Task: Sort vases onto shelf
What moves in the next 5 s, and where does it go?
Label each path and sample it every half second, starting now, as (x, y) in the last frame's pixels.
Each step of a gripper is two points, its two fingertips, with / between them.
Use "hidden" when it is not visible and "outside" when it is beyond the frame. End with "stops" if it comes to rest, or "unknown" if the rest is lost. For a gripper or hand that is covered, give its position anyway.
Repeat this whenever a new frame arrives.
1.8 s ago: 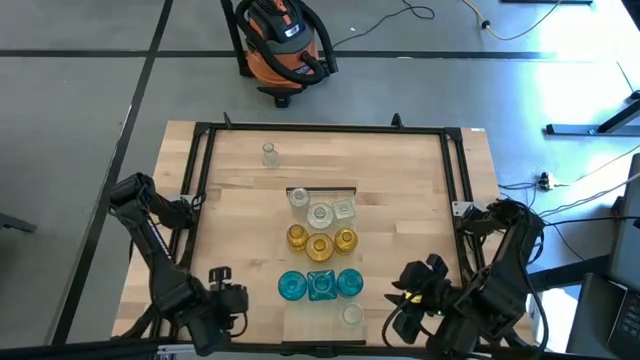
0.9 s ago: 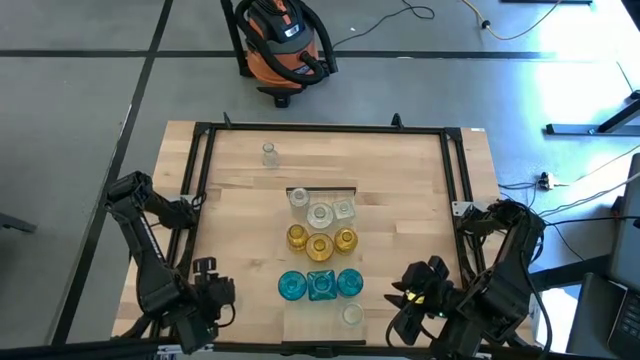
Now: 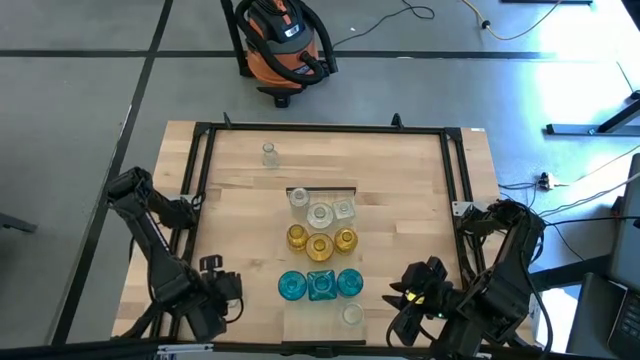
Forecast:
clear round glass vase: hidden hidden hidden hidden hidden (207, 311) hidden hidden hidden hidden (244, 331)
robot's left gripper: (227, 287)/(228, 301) (229, 280)/(231, 293) (233, 280)/(234, 288) (242, 282)/(243, 286) (237, 277)/(237, 277) (220, 280)/(220, 280) (181, 314)/(181, 315) (204, 293)/(192, 309) (223, 290)/(209, 307) (231, 306)/(221, 321) (254, 330)/(241, 350)
robot's right gripper: (384, 294)/(389, 287) (384, 295)/(388, 288) (384, 295)/(388, 288) (384, 295)/(388, 288) (384, 295)/(388, 288) (383, 294)/(387, 286) (380, 294)/(385, 287) (378, 292)/(384, 285) (375, 289)/(381, 283) stops

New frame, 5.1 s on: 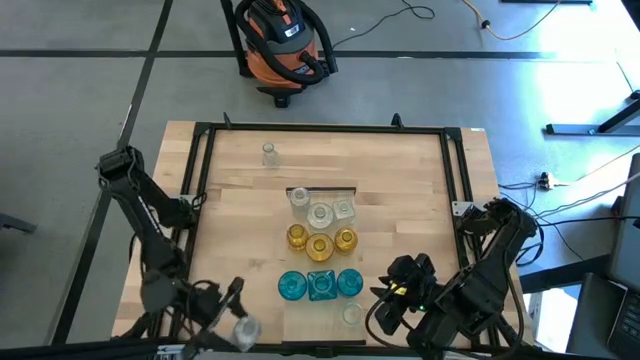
clear round glass vase: (244, 331) (282, 318) (306, 309) (306, 308) (306, 308) (304, 306) (293, 313) (290, 314) (294, 313) stops
robot's left gripper: (257, 328)/(244, 350) (302, 313)/(296, 337) (312, 299)/(310, 324) (316, 296)/(313, 320) (316, 297)/(313, 321) (313, 288)/(311, 319) (306, 299)/(302, 329) (306, 299)/(302, 327) (309, 294)/(307, 320) stops
robot's right gripper: (373, 286)/(378, 280) (345, 296)/(348, 286) (314, 312)/(314, 295) (307, 314)/(305, 297) (302, 310)/(301, 302) (302, 310)/(302, 302) (306, 319)/(306, 319) stops

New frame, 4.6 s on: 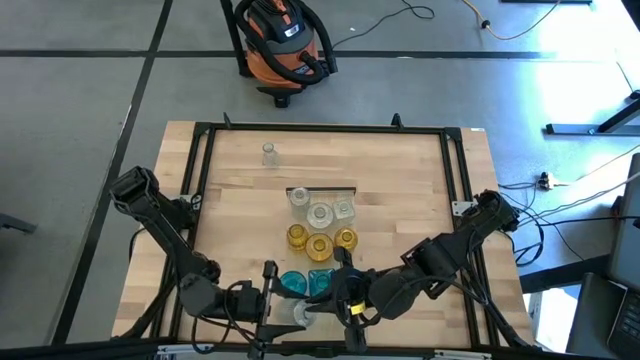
clear round glass vase: (296, 312) (296, 310) (295, 308) (296, 314) (300, 321) (306, 322) (312, 321) (317, 319) (320, 318) stops
teal cylindrical glass vase: hidden hidden hidden hidden hidden hidden hidden (351, 282) (355, 282) (363, 282) (380, 285)
teal round glass vase: (292, 285) (292, 285) (292, 285) (292, 285) (292, 285) (292, 285) (293, 284) (295, 284) (300, 283) (305, 283) (308, 285)
teal square glass vase: (322, 283) (322, 283) (322, 283) (322, 283) (322, 283) (323, 280) (323, 275) (325, 273) (327, 274) (330, 274) (333, 274)
robot's left gripper: (310, 294)/(308, 319) (307, 295)/(305, 320) (303, 288)/(302, 313) (304, 296)/(302, 321) (309, 305)/(307, 329) (320, 297)/(320, 320) (323, 298)/(323, 321) (315, 308)/(314, 332) (317, 304)/(319, 327) (328, 306)/(327, 330) (327, 307)/(326, 332)
robot's right gripper: (312, 318)/(312, 318) (305, 317)/(305, 317) (296, 309)/(296, 309) (303, 317)/(303, 317) (305, 322)/(305, 322) (304, 328)/(304, 328) (306, 337)/(306, 337) (306, 323)/(306, 323) (308, 319)/(308, 319) (309, 320)/(309, 320) (312, 317)/(312, 317)

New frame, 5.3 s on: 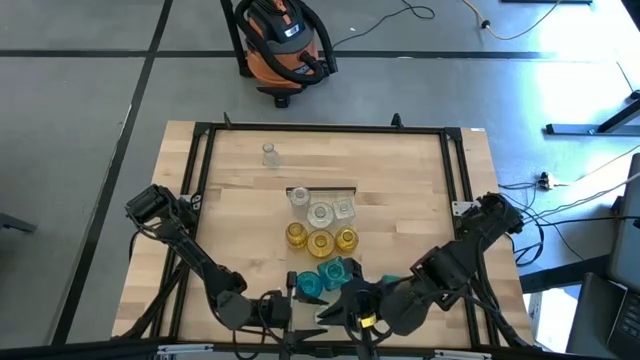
teal round glass vase: (309, 285) (309, 286) (309, 286) (309, 286) (305, 281) (297, 273) stops
robot's left gripper: (329, 305)/(328, 330) (328, 300)/(327, 331) (303, 282)/(304, 313) (288, 295)/(289, 304) (294, 296)/(294, 296) (295, 295)/(295, 295) (269, 318)/(269, 318) (276, 306)/(276, 306) (276, 310)/(276, 310) stops
robot's right gripper: (319, 319)/(319, 319) (319, 317)/(319, 317) (343, 282)/(343, 282) (356, 270)/(356, 270) (350, 275)/(350, 275) (343, 277)/(343, 277) (383, 277)/(383, 277) (413, 305)/(421, 293) (396, 315)/(407, 307) (397, 299)/(405, 284) (404, 309)/(406, 288)

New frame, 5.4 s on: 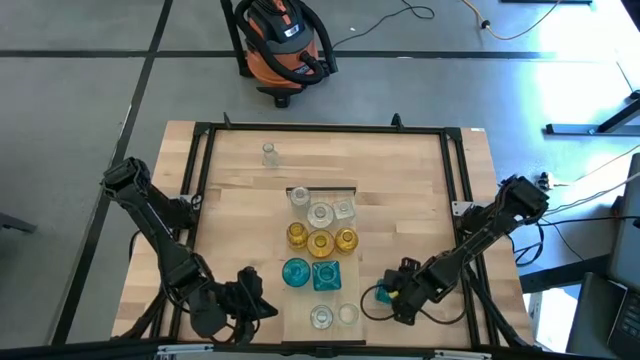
teal cylindrical glass vase: (395, 293) (395, 292) (404, 277) (397, 258) (379, 233) (360, 206) (359, 204) (357, 198) (357, 197) (353, 198) (347, 202)
robot's left gripper: (277, 314)/(277, 314) (278, 312)/(278, 312) (275, 318)/(275, 318) (275, 295)/(275, 295) (279, 242)/(279, 242) (299, 183)/(299, 183) (299, 143)/(305, 155) (268, 118)/(289, 141) (251, 144)/(270, 169) (248, 125)/(266, 153) (262, 118)/(292, 157)
robot's right gripper: (392, 307)/(396, 287) (388, 304)/(391, 288) (398, 291)/(402, 272) (389, 273)/(393, 250) (360, 253)/(362, 231) (349, 229)/(346, 211) (347, 222)/(344, 206) (345, 215)/(343, 200) (344, 211)/(343, 197) (337, 211)/(337, 198) (334, 212)/(335, 200)

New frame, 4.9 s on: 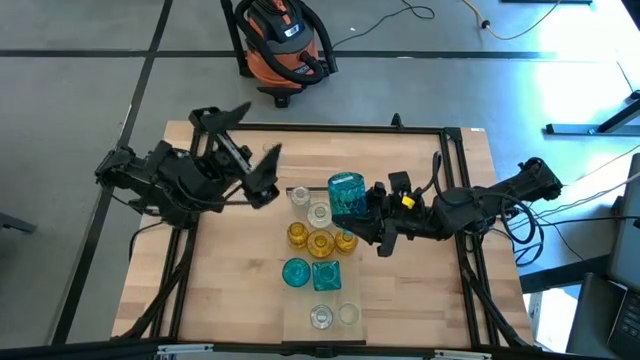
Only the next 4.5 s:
teal cylindrical glass vase: (347, 201) (345, 208) (345, 217) (344, 226) (336, 230) (329, 235) (327, 233) (320, 230) (311, 226) (312, 224)
robot's left gripper: (248, 104)/(278, 143) (328, 193)/(337, 207) (316, 201)/(321, 215) (327, 226)/(325, 232) (328, 219)/(328, 227) (333, 224)/(333, 233) (330, 221)/(330, 230) (327, 220)/(327, 228) (310, 204)/(317, 225) (307, 197)/(317, 229)
robot's right gripper: (334, 213)/(335, 200) (331, 214)/(331, 211) (336, 227)/(337, 229) (334, 235)/(336, 241) (328, 240)/(332, 247) (317, 243)/(320, 251) (316, 243)/(319, 250) (315, 239)/(318, 250) (337, 233)/(332, 228) (341, 231)/(335, 200)

